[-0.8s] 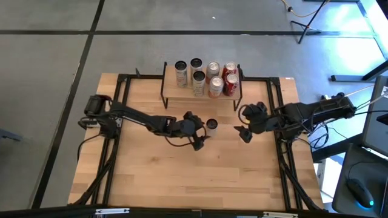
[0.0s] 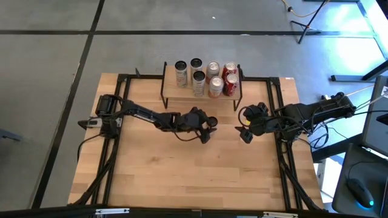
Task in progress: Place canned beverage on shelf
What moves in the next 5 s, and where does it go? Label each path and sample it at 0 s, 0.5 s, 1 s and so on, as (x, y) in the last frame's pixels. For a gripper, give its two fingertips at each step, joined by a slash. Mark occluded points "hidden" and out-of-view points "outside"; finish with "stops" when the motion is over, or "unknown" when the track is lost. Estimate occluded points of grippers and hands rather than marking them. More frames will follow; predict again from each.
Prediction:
silver can with black lid: (212, 127) (199, 125) (176, 97) (179, 91) (181, 85) stops
robot's left gripper: (212, 119)/(216, 128) (203, 118)/(205, 126) (178, 89)/(179, 98) (180, 79)/(180, 86) (183, 77)/(184, 84) (182, 75)/(184, 85) (179, 70)/(181, 81) (170, 75)/(171, 86) (172, 109)/(172, 111) (170, 112)/(169, 112) (169, 117)/(169, 118)
robot's right gripper: (236, 127)/(244, 115) (236, 125)/(244, 113) (229, 121)/(237, 110) (227, 113)/(236, 104) (227, 112)/(236, 103) (227, 112)/(236, 103) (226, 114)/(235, 104) (220, 110)/(229, 101) (226, 106)/(226, 105) (240, 107)/(240, 107) (251, 110)/(251, 110)

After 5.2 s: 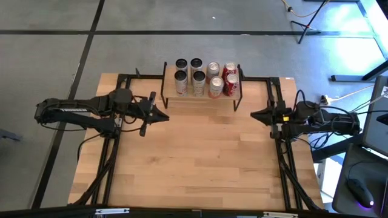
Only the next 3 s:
robot's left gripper: (170, 118)/(170, 119) (165, 122)/(165, 123) (157, 120)/(157, 121) (154, 122)/(154, 122) (154, 125)/(154, 126) stops
robot's right gripper: (251, 115)/(251, 114) (251, 115)/(251, 115) (249, 117)/(249, 116) (245, 117)/(245, 117) (244, 120)/(244, 120) stops

